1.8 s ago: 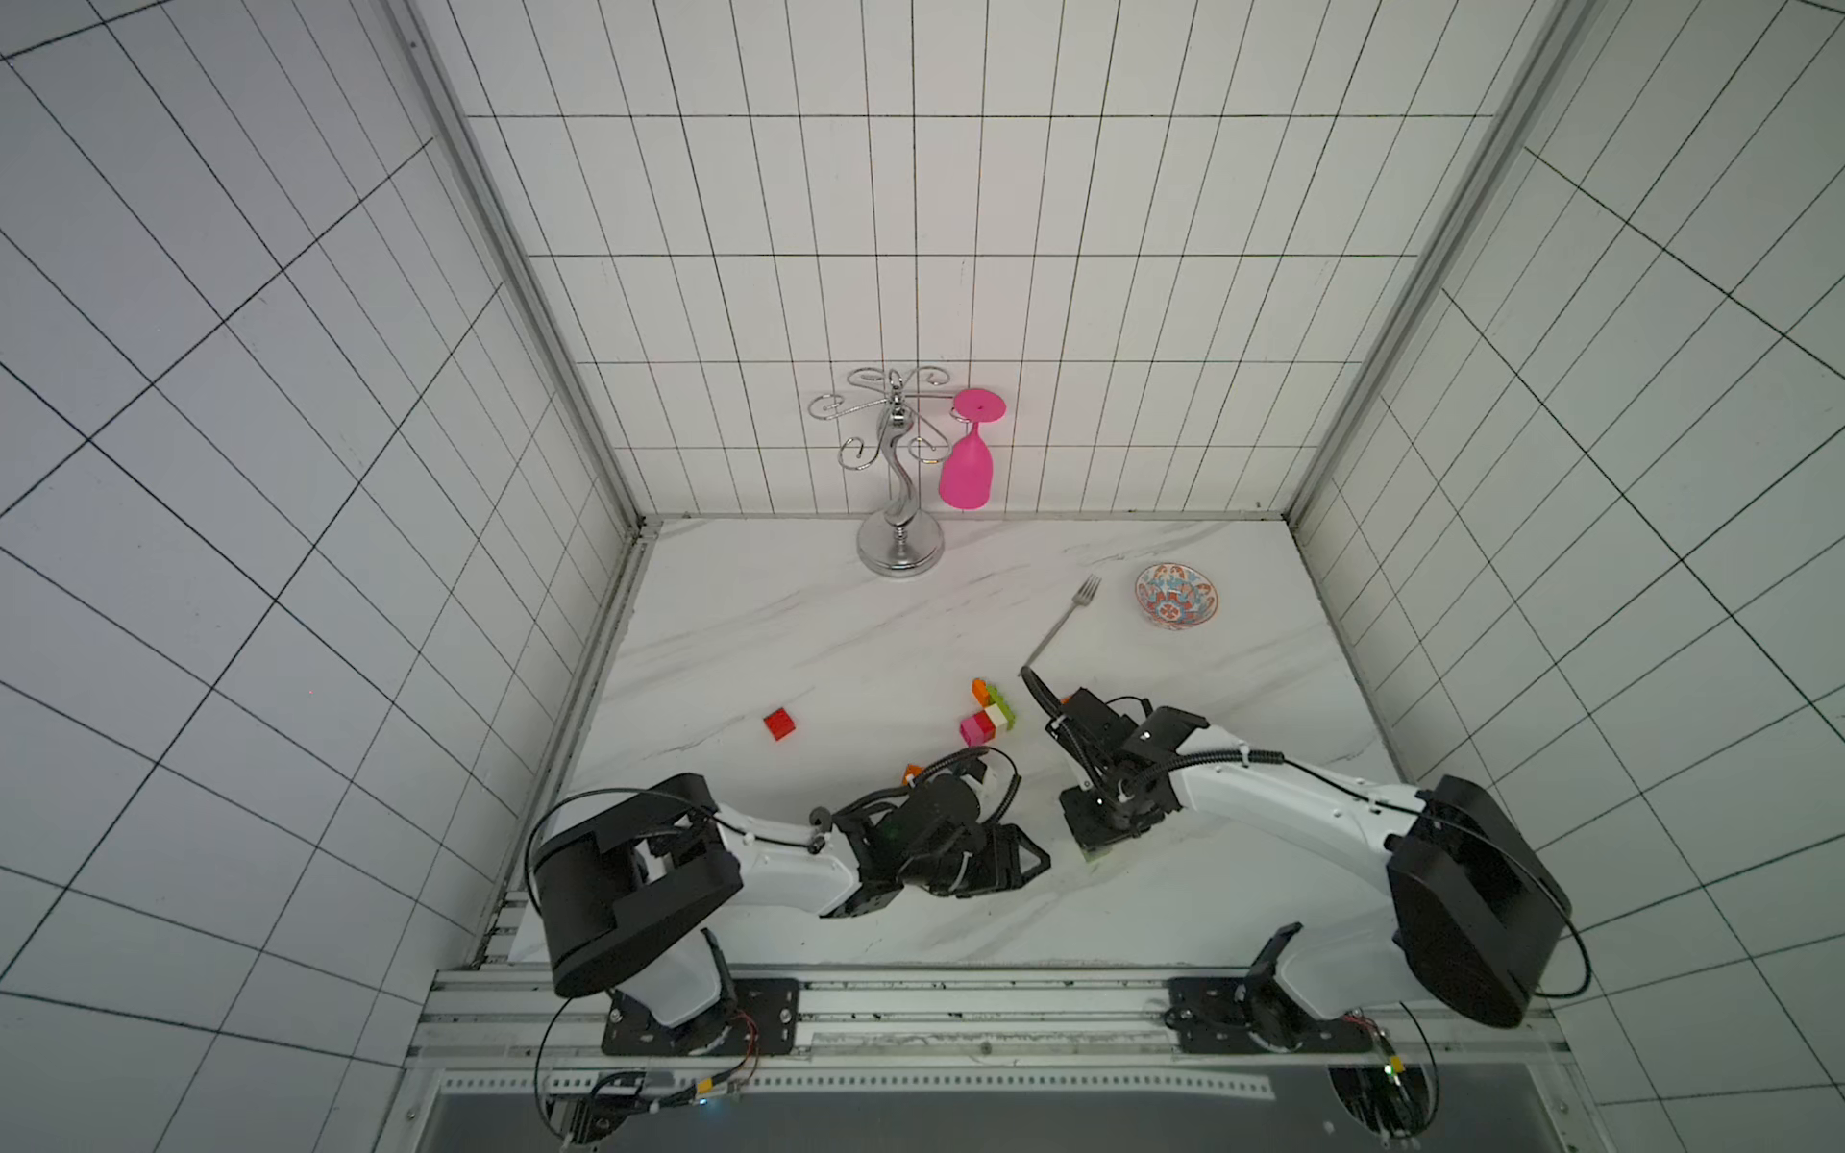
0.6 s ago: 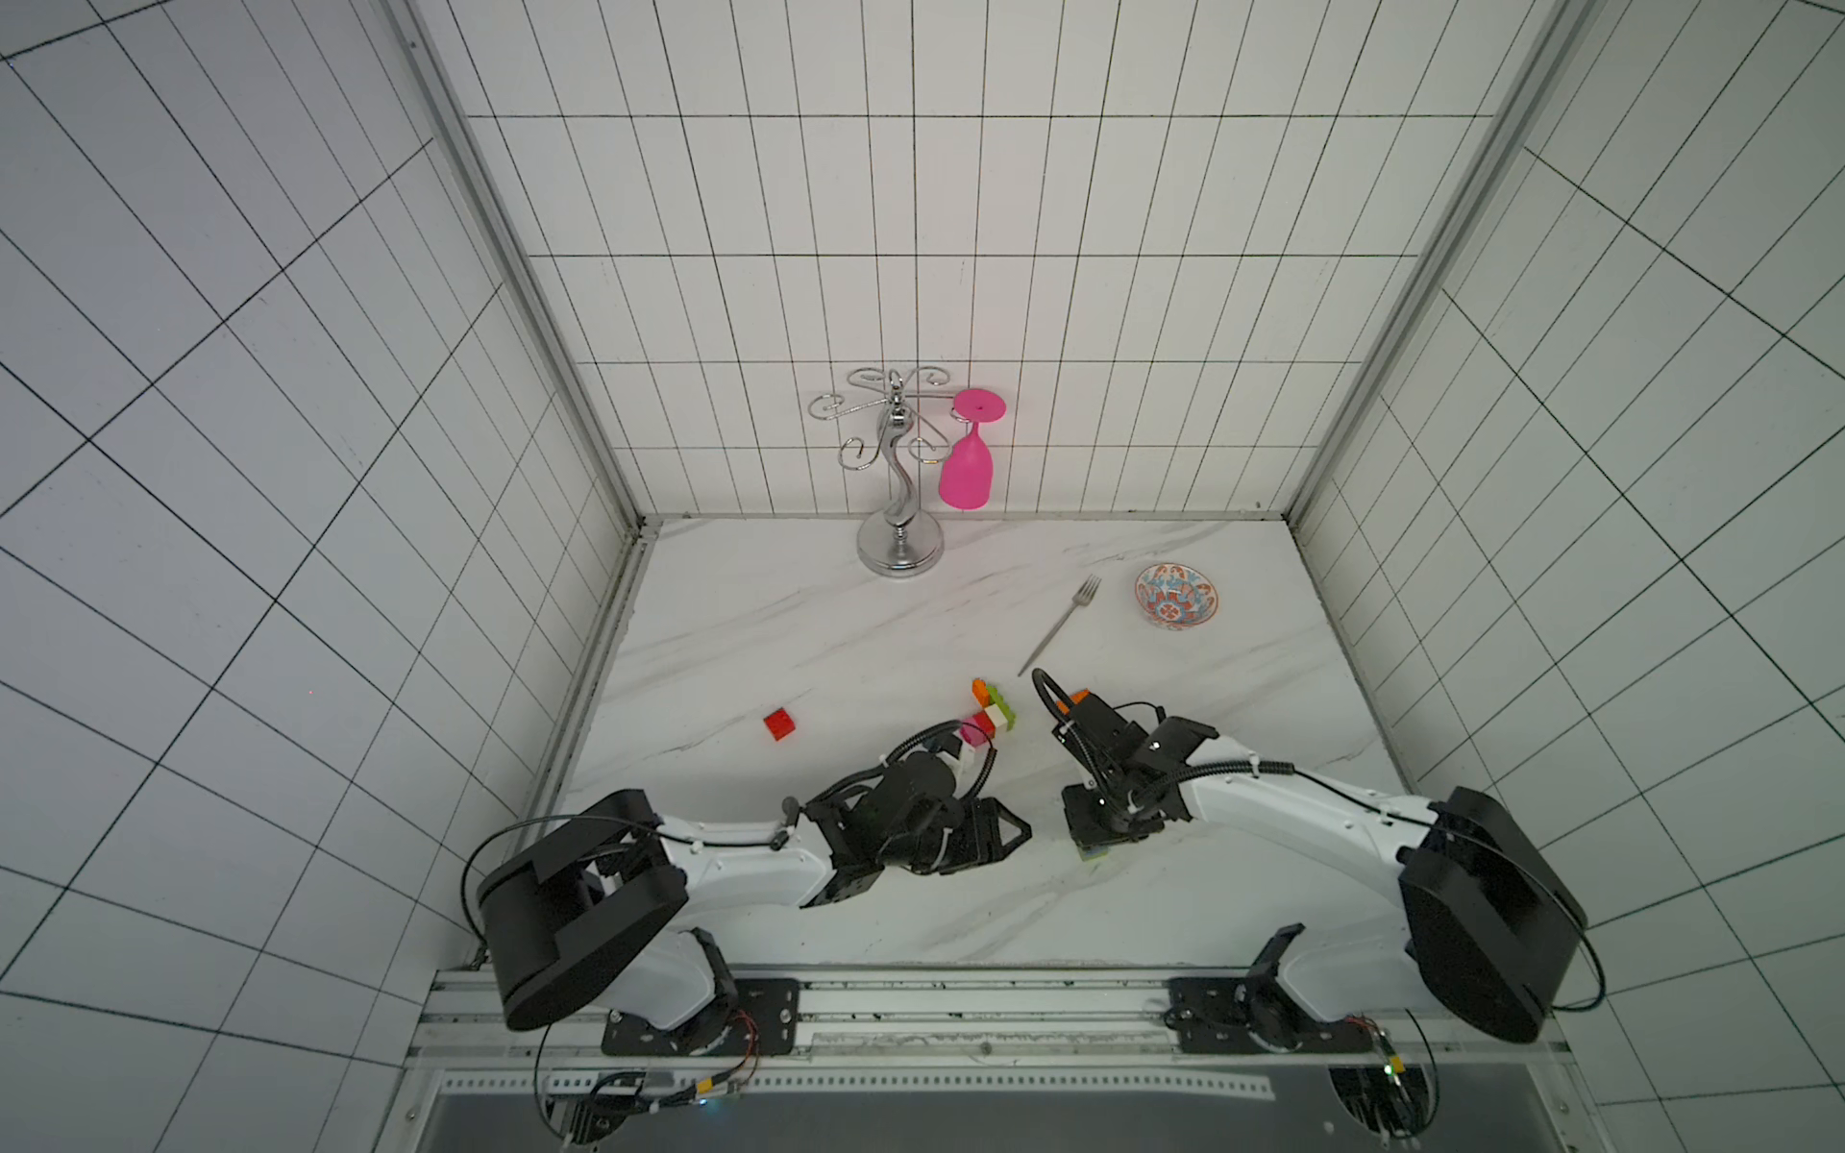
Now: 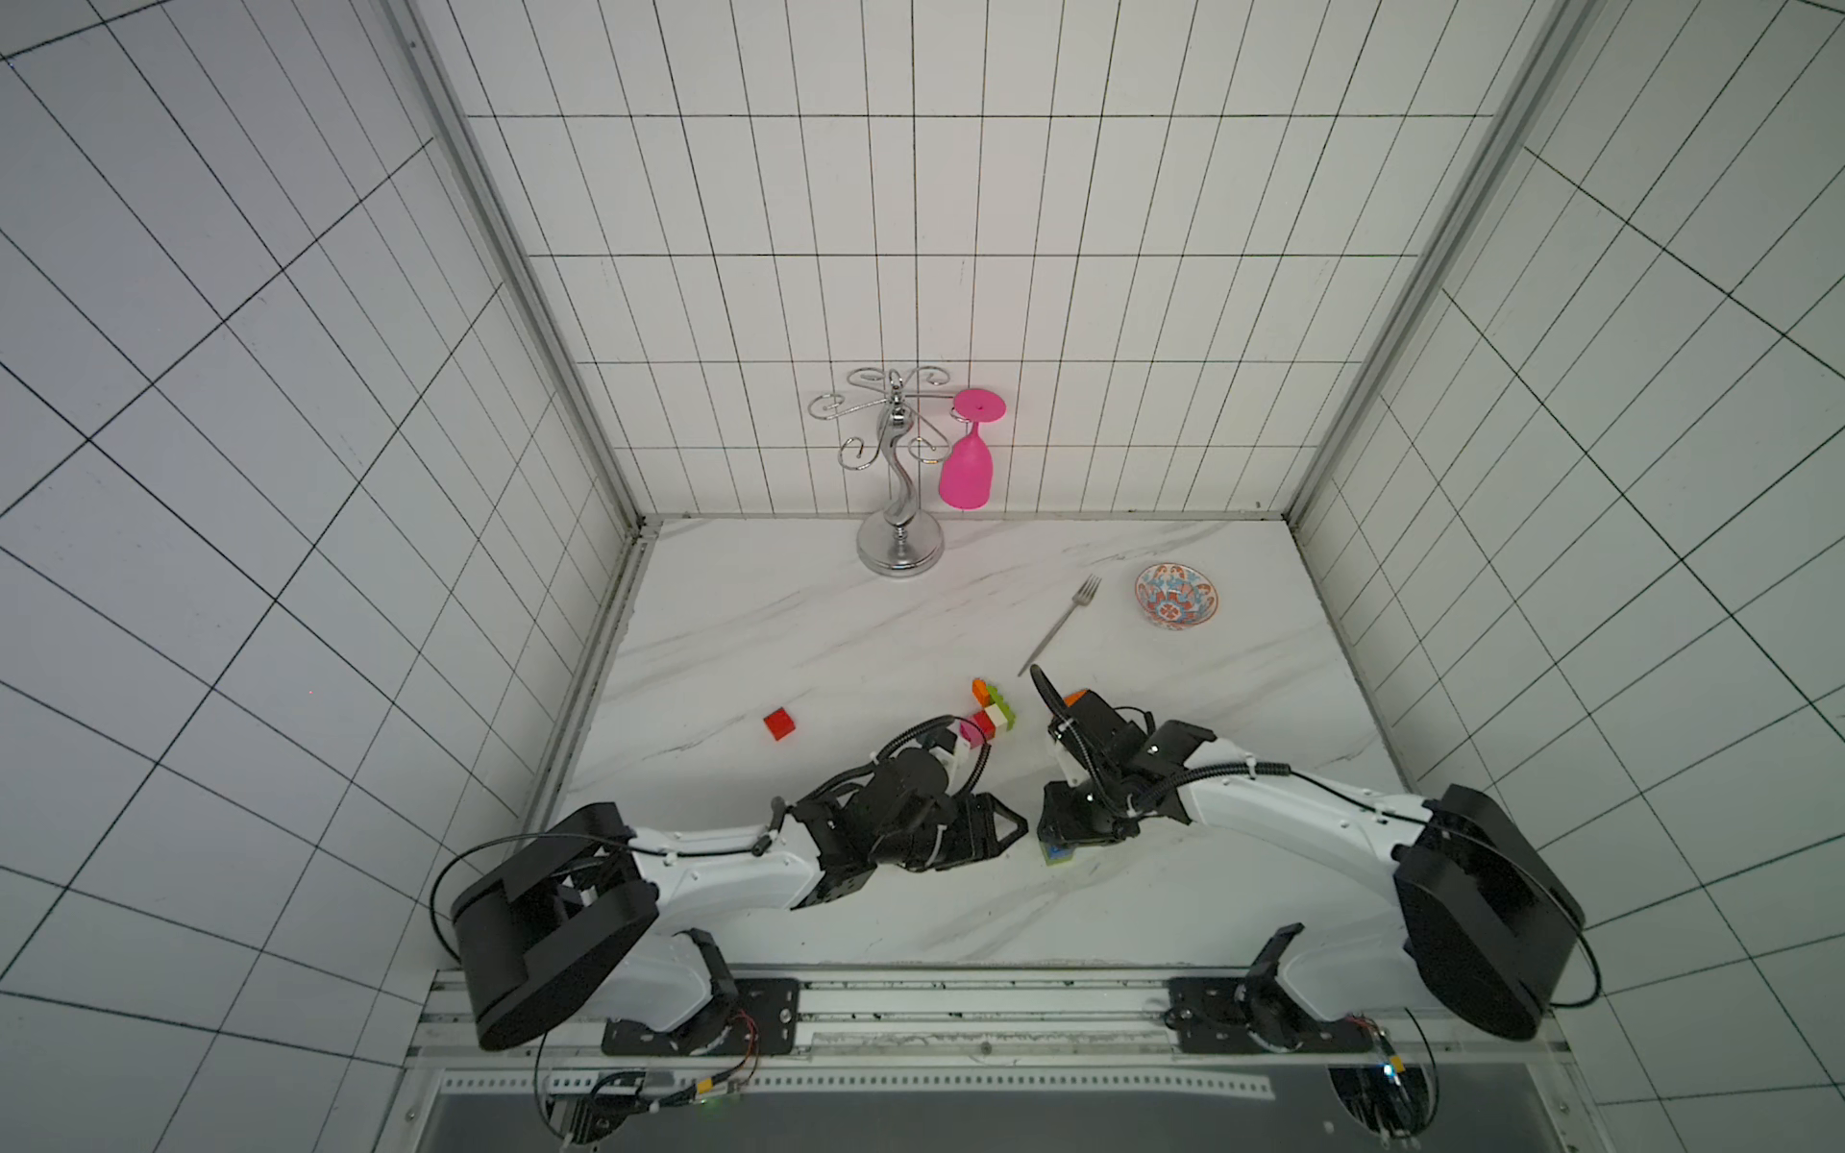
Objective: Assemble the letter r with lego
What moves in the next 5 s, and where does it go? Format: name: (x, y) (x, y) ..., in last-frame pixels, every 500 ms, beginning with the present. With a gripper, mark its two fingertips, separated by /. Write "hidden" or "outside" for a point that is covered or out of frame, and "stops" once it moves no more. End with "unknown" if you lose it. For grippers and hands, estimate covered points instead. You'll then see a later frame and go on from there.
lime green lego brick: (1055, 850) (1050, 853) (1049, 853) (1052, 853) (1052, 853) (1052, 853) (1052, 853) (1051, 845) (1044, 786) (1042, 761) (1054, 760)
blue lego brick: (1058, 845) (1053, 847) (1052, 847) (1055, 847) (1055, 847) (1055, 847) (1055, 847) (1055, 840) (1055, 782) (1057, 759) (1069, 757)
left gripper: (1026, 824)/(1012, 842) (1010, 822)/(996, 839) (1009, 822)/(995, 839) (977, 822)/(962, 844) (952, 813)/(940, 840) (943, 808)/(932, 839) (914, 787)/(905, 818) (847, 746)/(845, 776) (824, 723)/(786, 758) (811, 710)/(757, 748) (836, 720)/(785, 747)
right gripper: (1044, 842)/(1072, 845) (1038, 842)/(1067, 847) (1038, 842)/(1067, 847) (1038, 852)/(1069, 845) (1038, 851)/(1070, 845) (1038, 850)/(1070, 842) (1038, 850)/(1070, 839) (1039, 839)/(1069, 833) (1050, 774)/(1067, 792) (1057, 747)/(1068, 776) (1067, 746)/(1078, 775)

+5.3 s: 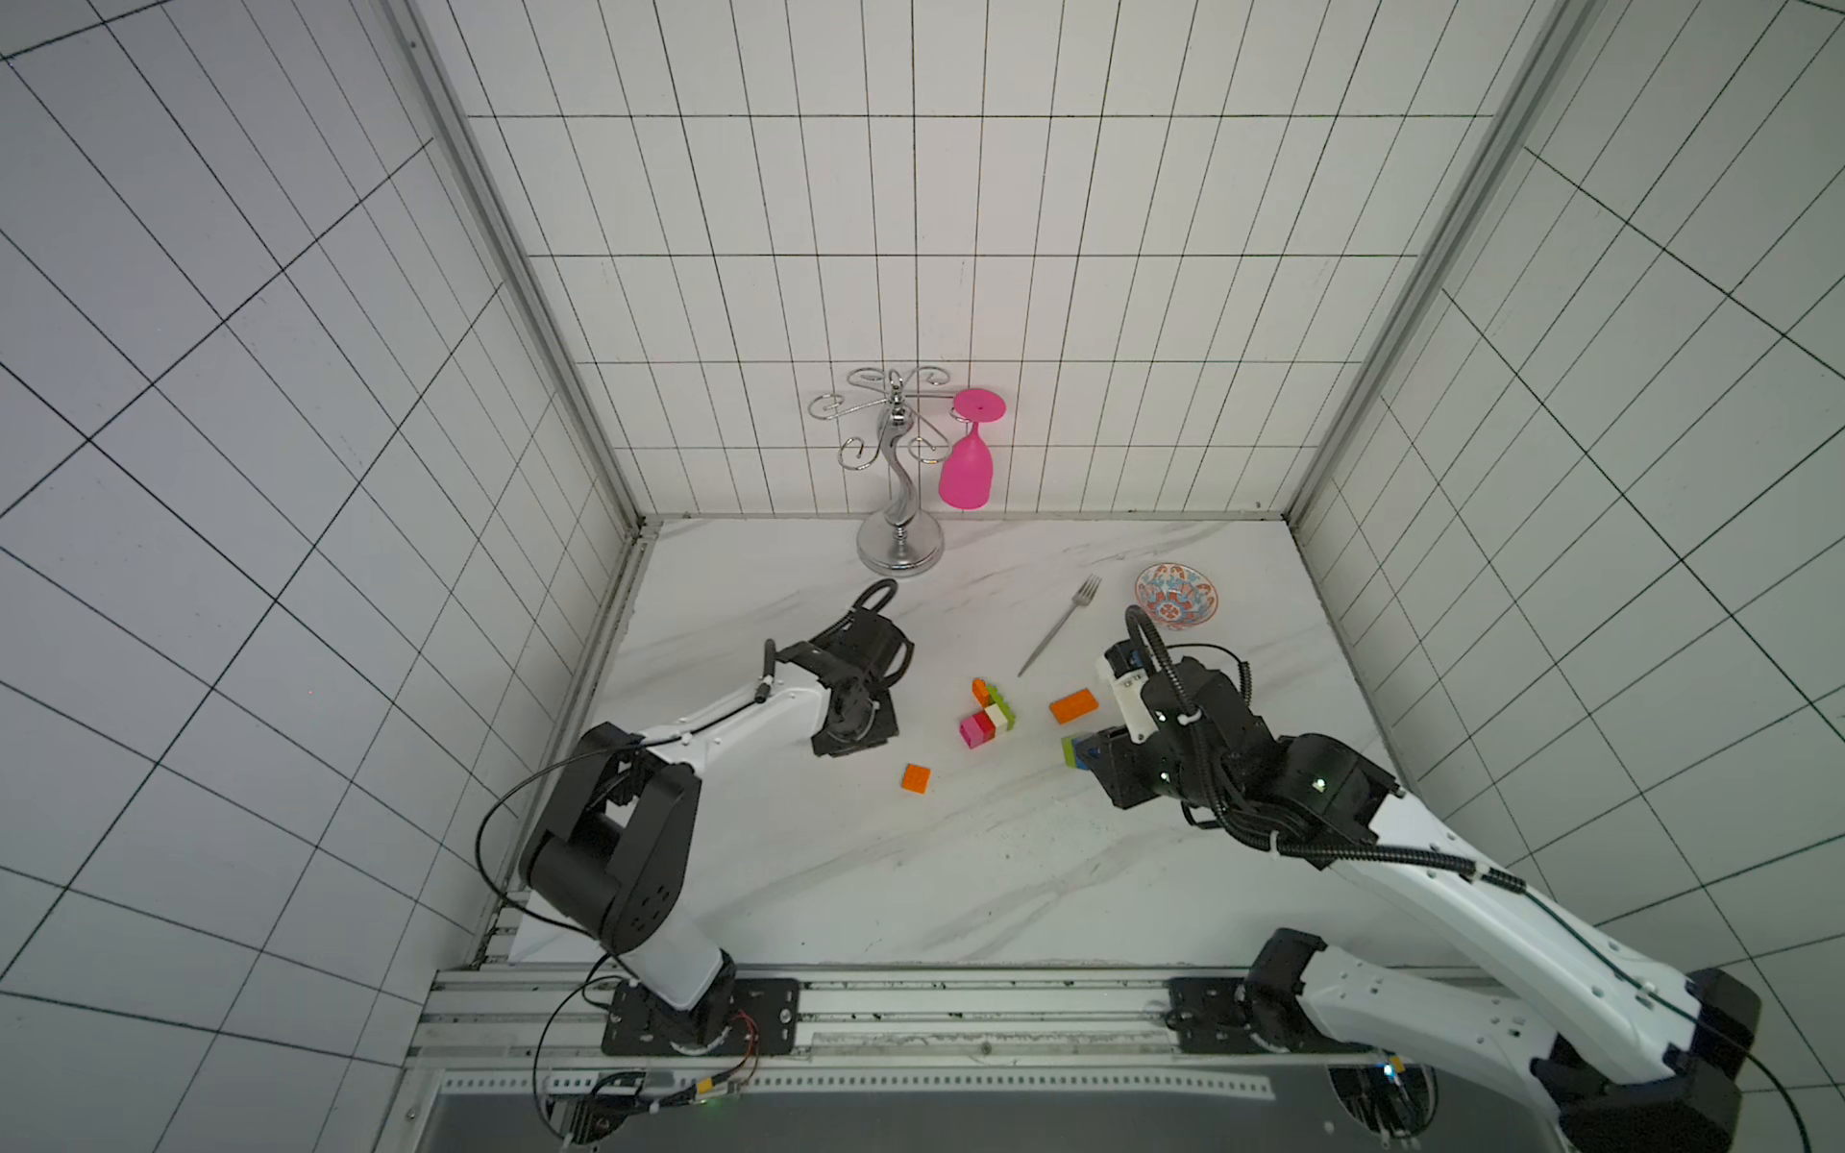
lime green lego brick: (1072, 752) (1126, 750) (1103, 767) (1023, 802) (986, 829) (973, 841) stops
blue lego brick: (1087, 749) hidden hidden hidden (974, 833) stops
left gripper: (879, 738)/(833, 752) (979, 837)/(932, 844) (992, 773)/(978, 799) (927, 761)/(898, 795) (915, 785)/(885, 821) (914, 796)/(885, 833) stops
right gripper: (1081, 741)/(1093, 770) (1132, 736)/(1141, 767) (1109, 753)/(1115, 784) (1019, 780)/(1025, 812) (971, 812)/(1000, 824) (952, 824)/(993, 827) stops

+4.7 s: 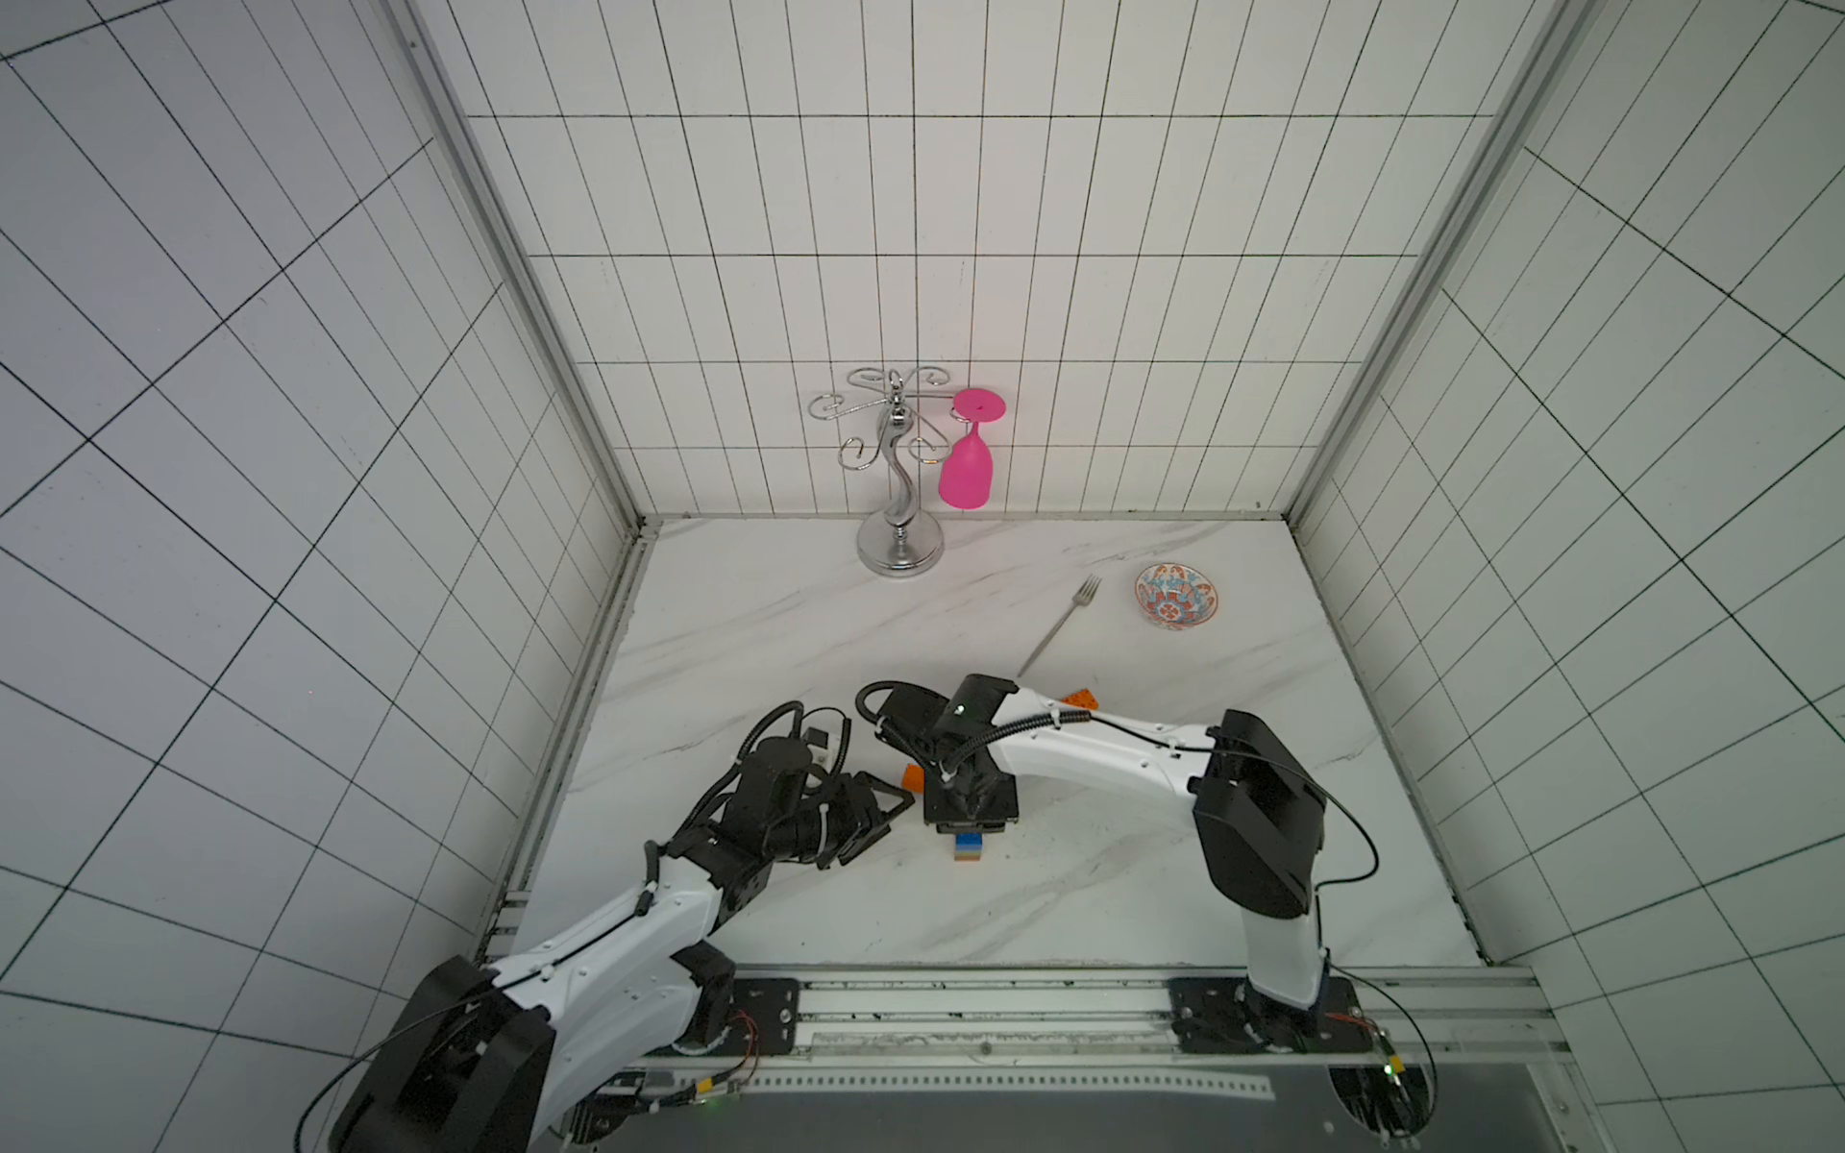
red lego brick: (969, 845) (969, 845) (969, 845) (997, 804) (1019, 824) stops
lime green lego brick: (969, 842) (969, 842) (969, 842) (997, 798) (1019, 818) stops
blue lego brick: (969, 839) (969, 839) (969, 839) (997, 793) (1022, 812) stops
left gripper: (911, 796)/(885, 833) (902, 798)/(876, 830) (894, 775)/(871, 807) (911, 767)/(896, 796) (934, 778)/(925, 807) (935, 764)/(926, 794) (947, 689)/(938, 722) (984, 609)/(975, 645) stops
right gripper: (949, 830)/(986, 830) (949, 830)/(986, 830) (949, 833)/(989, 824) (983, 798)/(1015, 787) (1005, 810)/(1037, 801) (995, 786)/(1021, 786) (1020, 687)/(1038, 736) (1071, 677)/(1137, 725) (1048, 672)/(1103, 717) (1044, 676)/(1090, 718) (1053, 685)/(1087, 718)

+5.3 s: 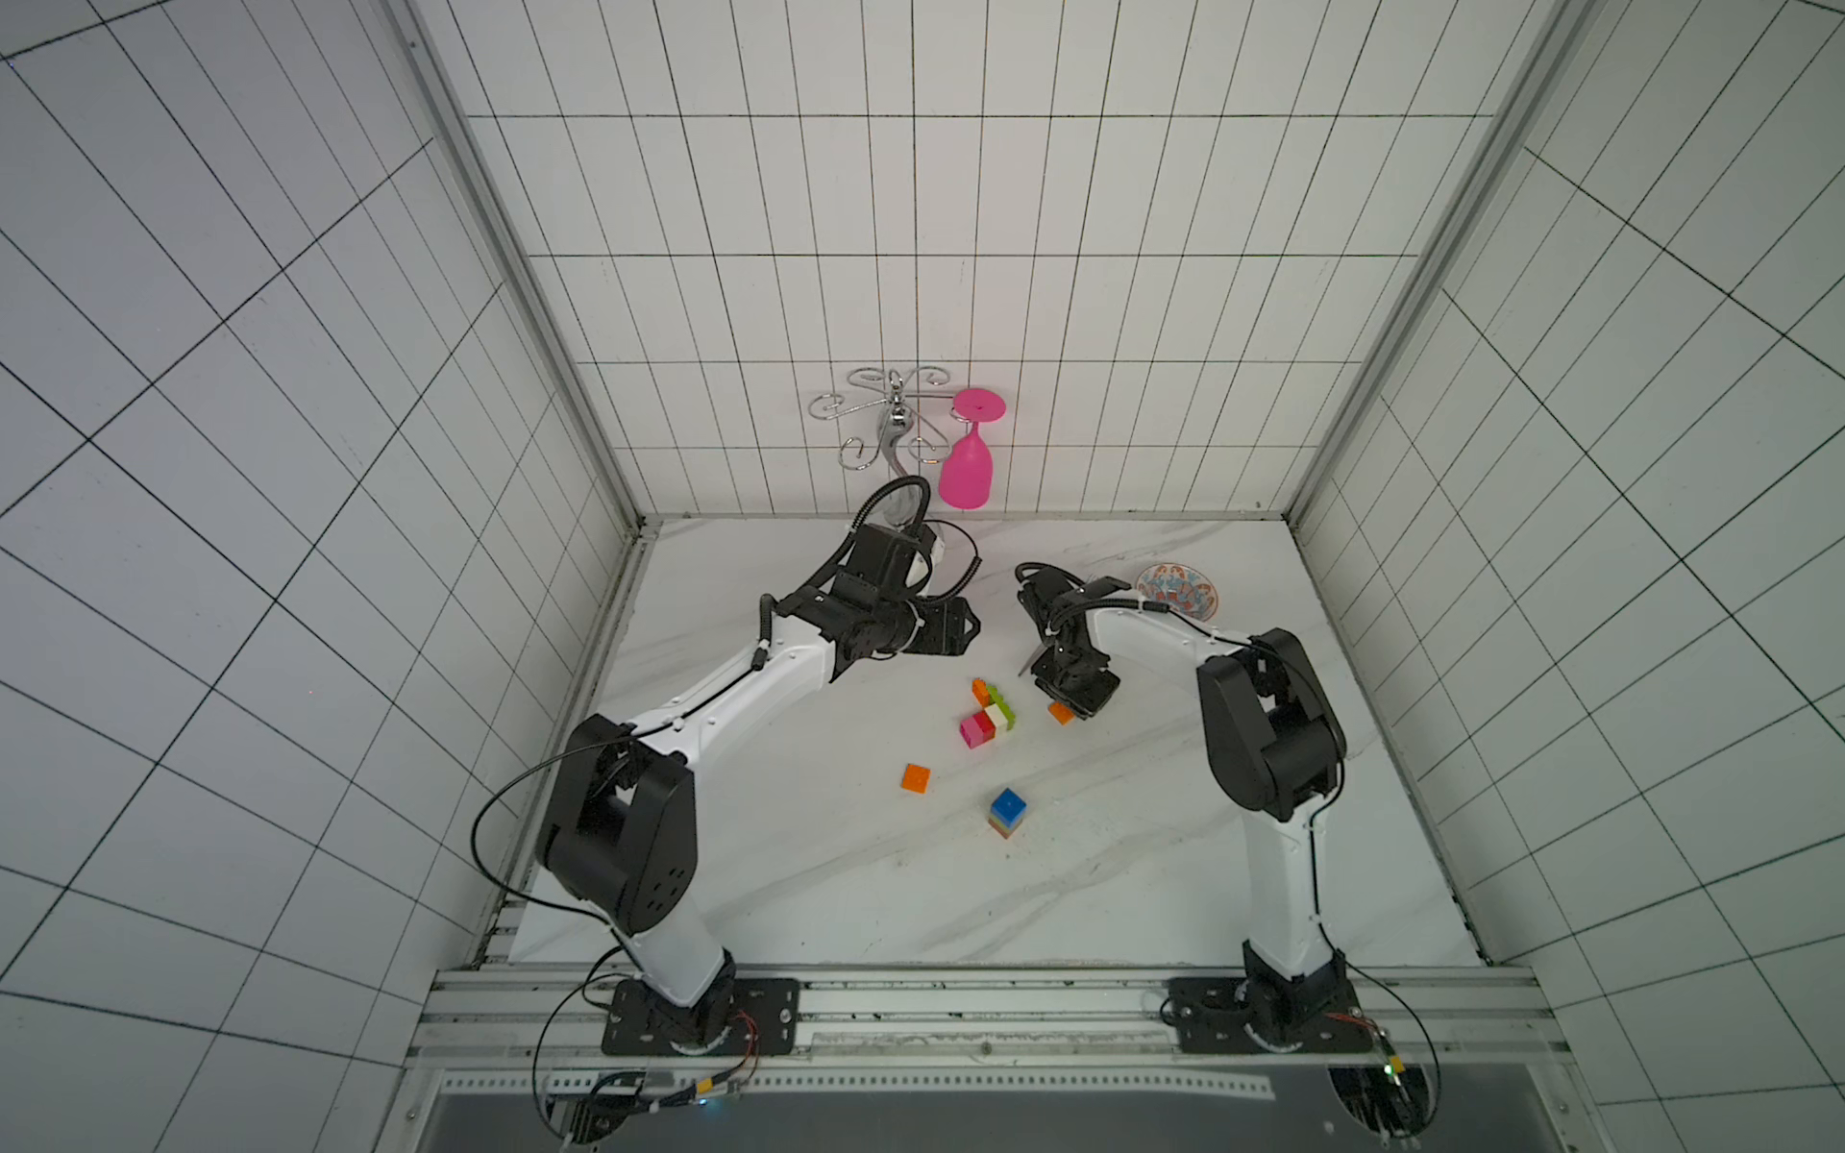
long orange lego brick: (1072, 706) (1031, 694) (990, 682) (954, 695) (947, 756) (942, 775) (934, 780) stops
left gripper: (980, 620)/(963, 649) (948, 640)/(929, 671) (916, 661)/(895, 694) (891, 686)/(868, 723) (875, 712)/(860, 754) (858, 718)/(848, 761) (852, 716)/(842, 759) stops
right gripper: (1058, 689)/(1087, 718) (1025, 679)/(1038, 706) (992, 668)/(990, 695) (966, 684)/(950, 710) (961, 744)/(944, 770) (953, 764)/(936, 790) (947, 768)/(930, 794) stops

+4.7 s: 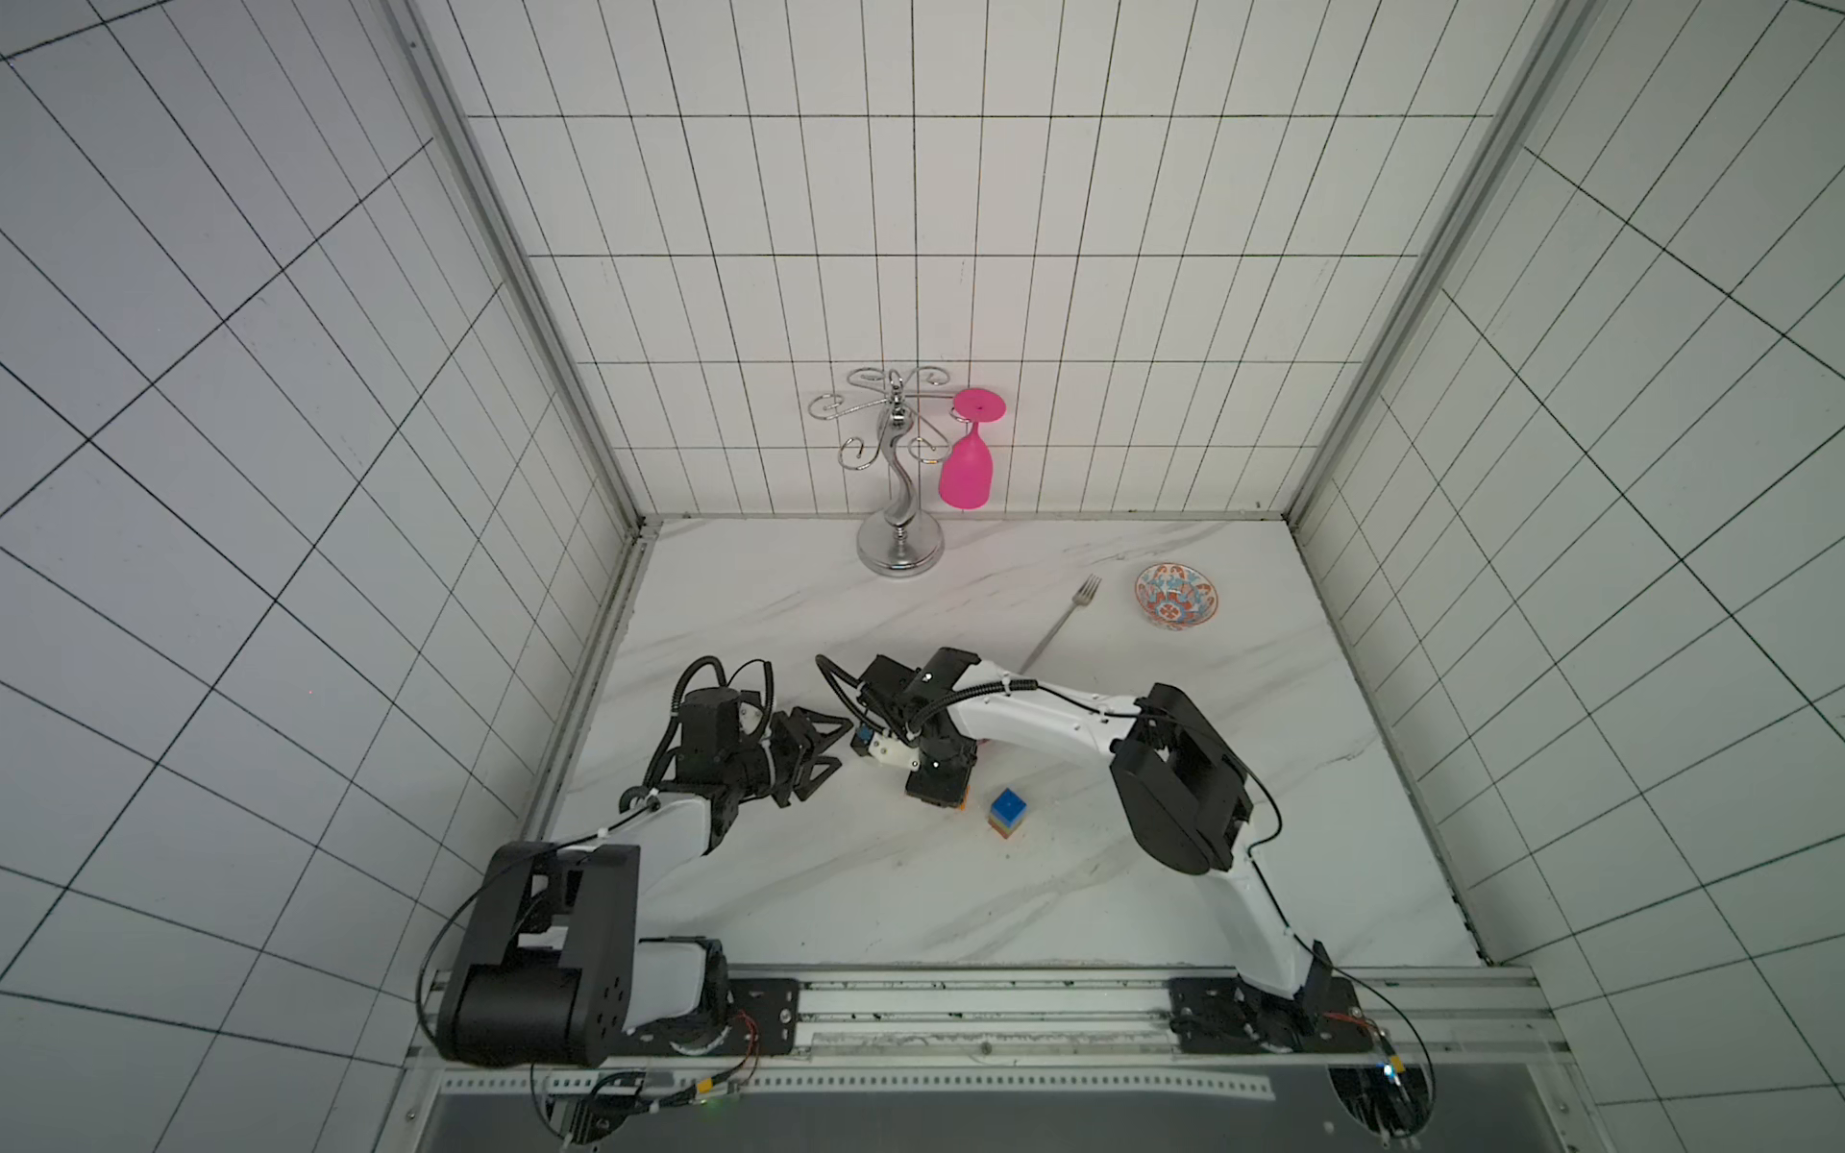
long orange lego brick: (940, 790) (937, 795) (953, 775) (1008, 756) (1003, 772) (997, 787) stops
small orange lego brick: hidden (917, 790) (936, 768) (996, 748) (991, 763) (986, 778) stops
left gripper: (850, 721)/(839, 764) (838, 730)/(824, 771) (878, 759)/(858, 791) (966, 804)/(946, 826) stops
right gripper: (949, 778)/(931, 804) (944, 781)/(926, 804) (967, 765)/(948, 788) (1025, 757)/(1004, 780) (1020, 773)/(998, 796) (1015, 790)/(992, 813) stops

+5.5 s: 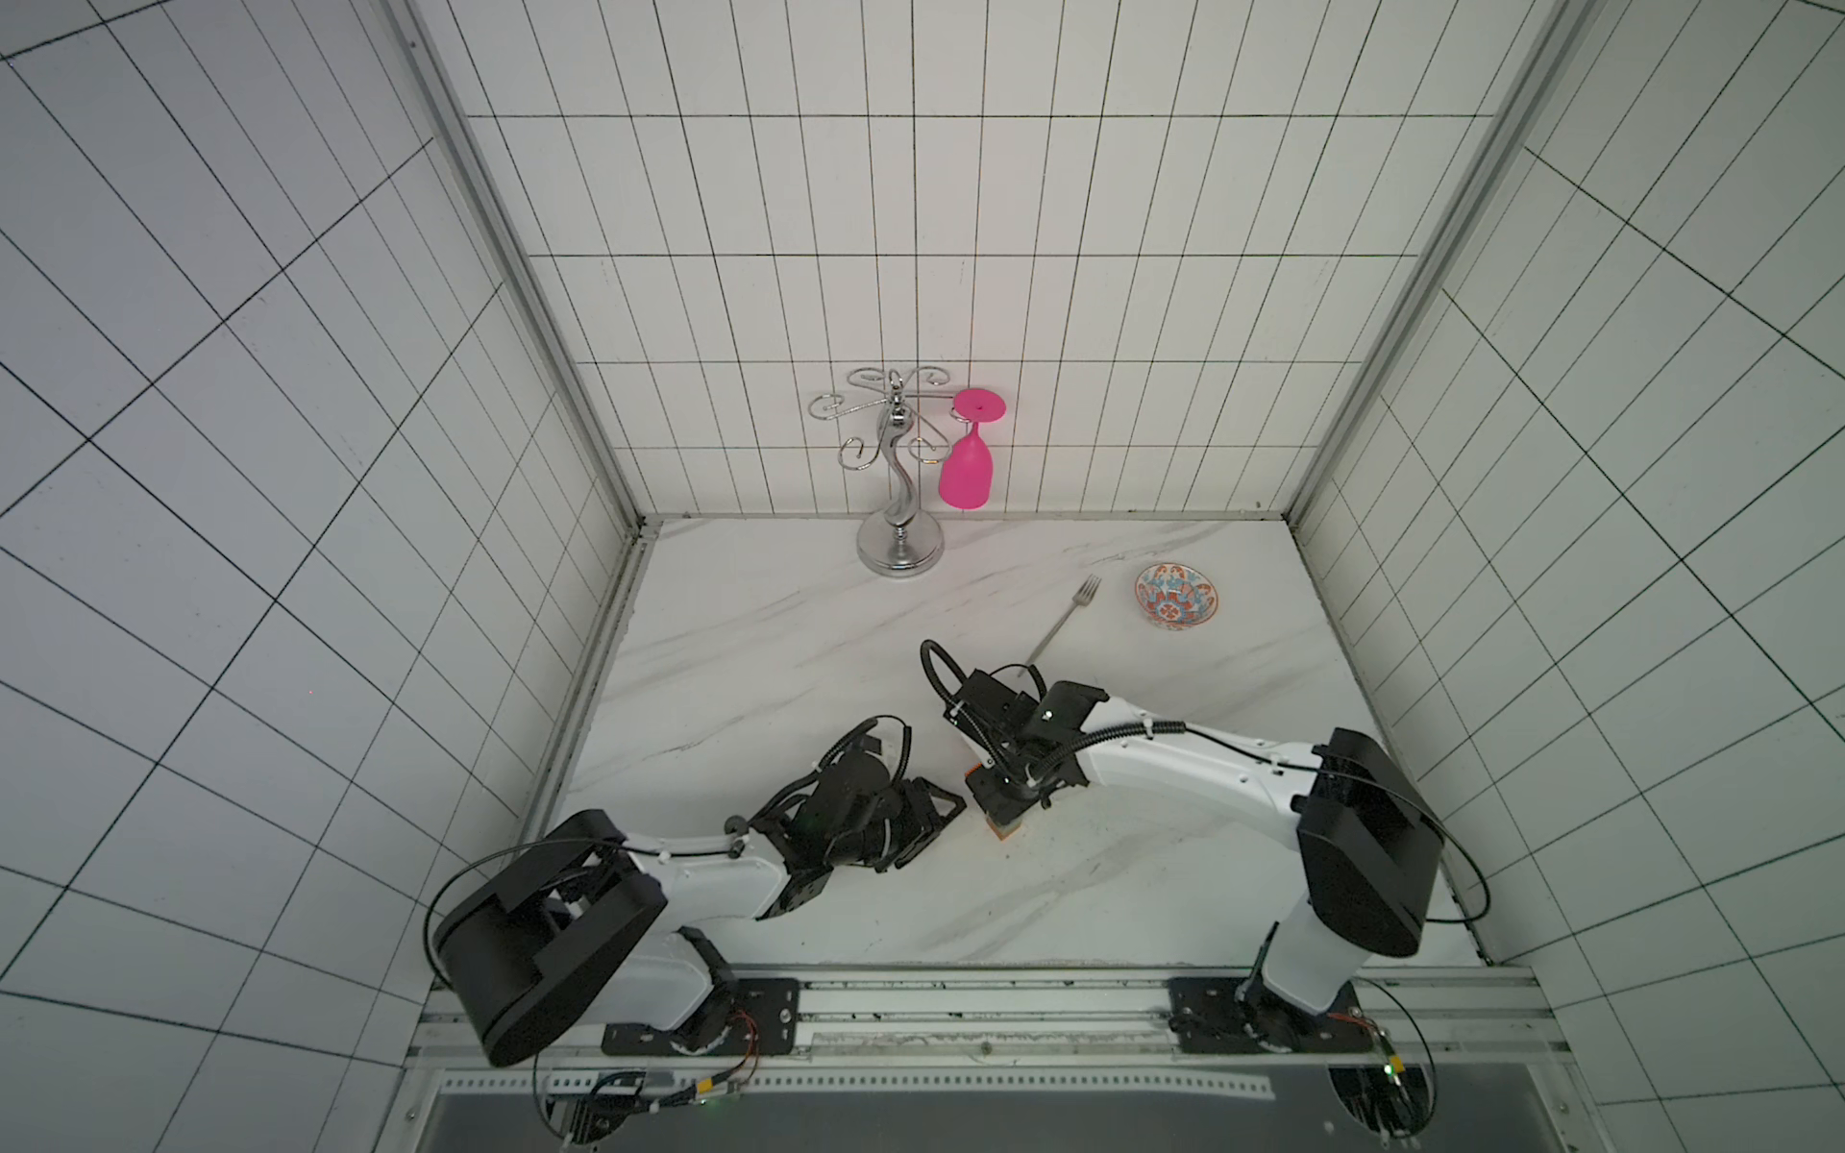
left gripper: (963, 801)/(940, 827) (925, 755)/(905, 784) (902, 718)/(885, 747) (974, 752)/(959, 778) (983, 761)/(966, 787) (949, 729)/(935, 771) (859, 638)/(852, 714) (783, 629)/(792, 699) (793, 656)/(787, 718) (768, 645)/(772, 701) (769, 640)/(775, 693)
right gripper: (1009, 793)/(986, 816) (1018, 793)/(997, 813) (1018, 758)/(997, 775) (1011, 777)/(1005, 797) (1009, 793)/(1032, 813) (1044, 758)/(1072, 789) (1127, 666)/(1140, 718) (1191, 676)/(1190, 728) (1202, 675)/(1196, 719) (1195, 662)/(1186, 708) (1176, 668)/(1170, 714)

